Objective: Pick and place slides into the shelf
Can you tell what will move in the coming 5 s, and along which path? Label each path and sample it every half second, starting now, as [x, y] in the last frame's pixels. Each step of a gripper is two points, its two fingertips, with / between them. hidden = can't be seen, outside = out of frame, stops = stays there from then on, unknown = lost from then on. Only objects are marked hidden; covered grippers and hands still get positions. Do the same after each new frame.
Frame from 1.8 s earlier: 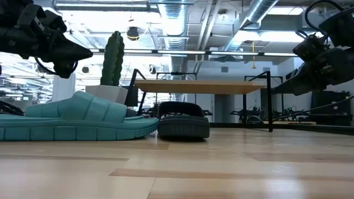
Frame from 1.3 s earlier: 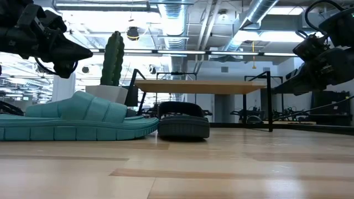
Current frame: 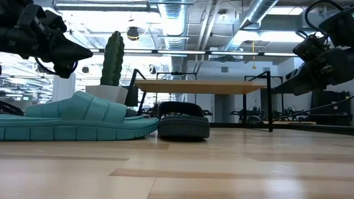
robot's left gripper: [92, 56]/[92, 56] [92, 56]/[92, 56] [92, 56]/[92, 56] [89, 52]/[89, 52] outside [86, 1]/[86, 1] [102, 26]/[102, 26] [129, 45]/[129, 45] [141, 60]/[141, 61] [123, 74]/[123, 75] [118, 80]/[118, 81]

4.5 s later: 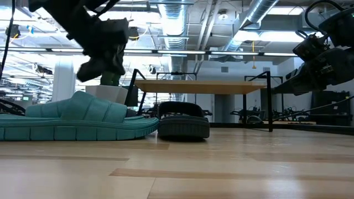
robot's left gripper: [123, 74]/[123, 75] [118, 80]/[118, 81] [82, 79]/[82, 79] [77, 83]/[76, 83] [73, 92]/[72, 93] [116, 88]/[115, 89] [114, 93]/[111, 95] [115, 100]/[104, 106] [118, 100]/[106, 106] stops

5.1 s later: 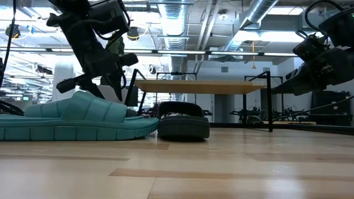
black slide sandal: [108, 117] [108, 117] [108, 117] [108, 117] [108, 114] [105, 111] [105, 102] [108, 88] [137, 42] [146, 21] [149, 8]
robot's left gripper: [120, 101]/[109, 107] [121, 103]/[109, 109] [118, 113]/[107, 119] [120, 110]/[110, 117] [114, 115]/[113, 115] [113, 109]/[113, 109] [114, 96]/[114, 96] [117, 75]/[117, 75] [144, 28]/[144, 28] outside outside

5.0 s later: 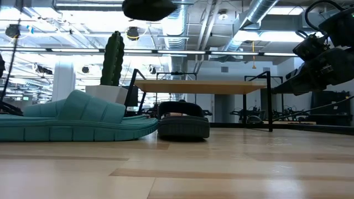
black slide sandal: [149, 7] [167, 19] [171, 33] [158, 48] [154, 43] [154, 21] [164, 17] [162, 36] [163, 47] [160, 52] [157, 63]
robot's left gripper: outside [181, 6]/[181, 6] [175, 22]/[175, 22] [160, 44]/[160, 44] [160, 44]/[160, 44] [157, 14]/[157, 14] [162, 12]/[162, 12] [165, 37]/[165, 37] [163, 40]/[163, 40] [161, 43]/[161, 44] [159, 58]/[159, 58]

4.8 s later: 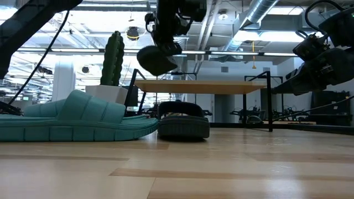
black slide sandal: [157, 60] [158, 66] [157, 67] [156, 67] [156, 68] [157, 70] stops
robot's left gripper: [159, 53]/[159, 53] [158, 59]/[158, 59] [157, 61]/[157, 61] [157, 60]/[158, 63] [158, 60]/[161, 66] [157, 63]/[160, 69] [157, 54]/[157, 61] [157, 44]/[153, 50] [150, 58]/[149, 60] [153, 56]/[152, 55] [157, 56]/[156, 56]

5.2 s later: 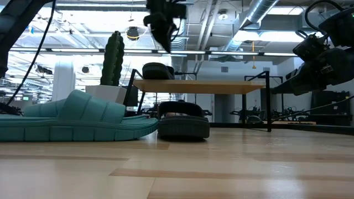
black slide sandal: [158, 72] [157, 72] [155, 72] [152, 72] [143, 71] stops
wooden shelf with black frame: [197, 97] [197, 97] [197, 97] [196, 97] [188, 96] stops
robot's left gripper: [168, 53]/[167, 53] [183, 52]/[183, 52] [182, 66]/[182, 66] [163, 70]/[163, 70] [162, 62]/[162, 62] [166, 48]/[166, 48] outside outside [125, 13]/[125, 13] [107, 2]/[107, 2] [97, 2]/[97, 2]
robot's right gripper: [273, 92]/[273, 92] [273, 92]/[273, 92] [273, 92]/[273, 92] [273, 92]/[273, 92] [273, 92]/[273, 92] [273, 92]/[273, 92] [273, 92]/[273, 92] [273, 92]/[273, 92] [273, 92]/[273, 92] [266, 85]/[266, 85] [261, 50]/[261, 50]

